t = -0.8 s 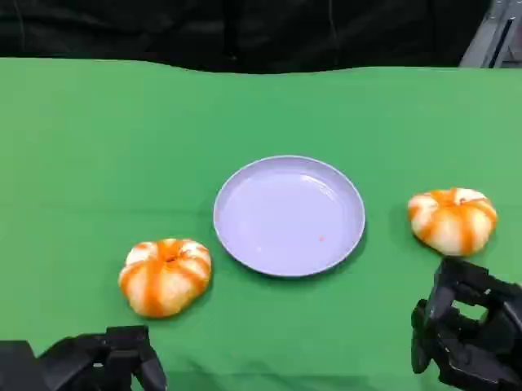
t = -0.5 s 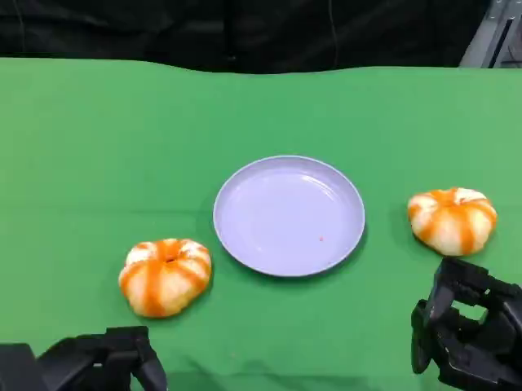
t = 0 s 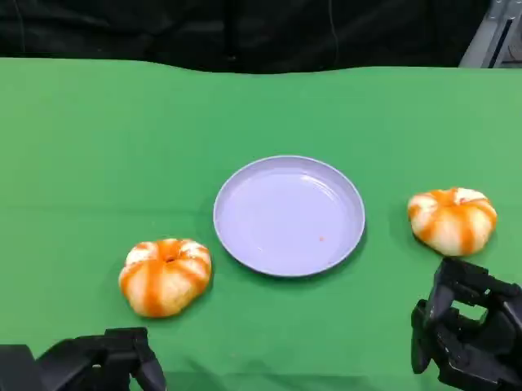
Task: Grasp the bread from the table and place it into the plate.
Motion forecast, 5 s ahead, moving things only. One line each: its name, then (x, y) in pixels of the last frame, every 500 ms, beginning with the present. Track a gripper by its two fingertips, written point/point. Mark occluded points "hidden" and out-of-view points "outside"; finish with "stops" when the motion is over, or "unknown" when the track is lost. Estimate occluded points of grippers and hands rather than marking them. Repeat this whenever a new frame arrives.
orange-striped bread roll: (165, 277) (165, 277) (165, 277) (165, 277) (166, 275) (170, 268) (189, 244) (241, 205) (297, 186) (300, 213) (303, 235)
left gripper: (156, 389)/(160, 385) (152, 371)/(157, 310) (157, 351)/(162, 247) (189, 327)/(189, 236) (187, 319)/(189, 237) (190, 303)/(190, 239) (209, 270)/(206, 220) (259, 229)/(256, 178) (316, 209)/(314, 157) (319, 221)/(316, 151) (305, 250)/(300, 170)

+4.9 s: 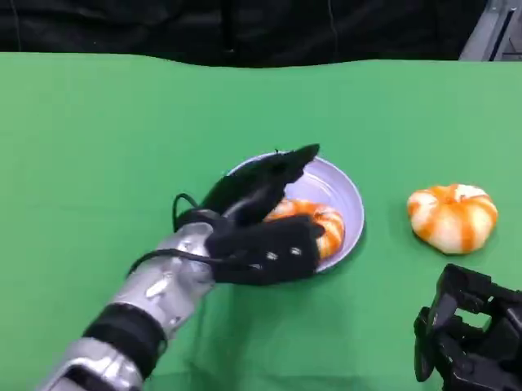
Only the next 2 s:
left gripper: (322, 231)/(317, 147) (236, 327)/(232, 265) (167, 380)/(159, 353) (143, 367)/(126, 375) (145, 361)/(129, 371)
right gripper: (422, 377)/(431, 332) (422, 368)/(431, 324) (425, 362)/(433, 319) stops

